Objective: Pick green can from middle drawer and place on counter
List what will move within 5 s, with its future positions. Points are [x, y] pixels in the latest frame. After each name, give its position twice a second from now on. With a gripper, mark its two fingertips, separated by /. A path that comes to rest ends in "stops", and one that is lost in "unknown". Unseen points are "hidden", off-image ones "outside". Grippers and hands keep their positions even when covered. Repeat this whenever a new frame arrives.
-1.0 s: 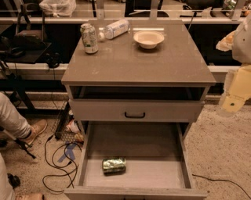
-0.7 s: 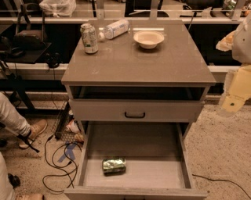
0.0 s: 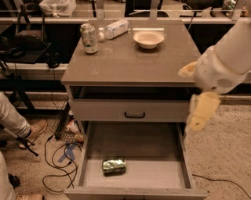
green can: [114, 166] [114, 166] [114, 166] [114, 166] [114, 166] [114, 166] [114, 166] [114, 166] [114, 166] [117, 164] [123, 160]
robot gripper with yellow fingers: [190, 134]/[178, 73] [169, 145]/[160, 91] [147, 157]/[142, 109] [130, 166]/[127, 123] [121, 169]/[119, 128] [112, 172]/[113, 134] [105, 174]/[108, 139] [106, 175]/[110, 140] [109, 175]/[115, 150] [115, 172]/[118, 156] [123, 168]/[126, 153]

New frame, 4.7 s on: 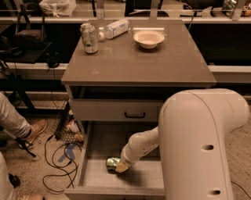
green can: [118, 164] [126, 158] [134, 152] [144, 143] [156, 129] [167, 110] [176, 79] [167, 63] [156, 54] [147, 51] [144, 53]
robot gripper with yellow fingers: [117, 171]/[120, 158] [126, 166]/[129, 151] [135, 161]/[138, 145] [145, 152]/[148, 136] [156, 139]/[159, 122] [166, 119]/[171, 102] [176, 89]/[181, 71] [167, 73]/[172, 56] [155, 63]/[161, 47] [145, 59]/[152, 41] [138, 61]/[149, 35]

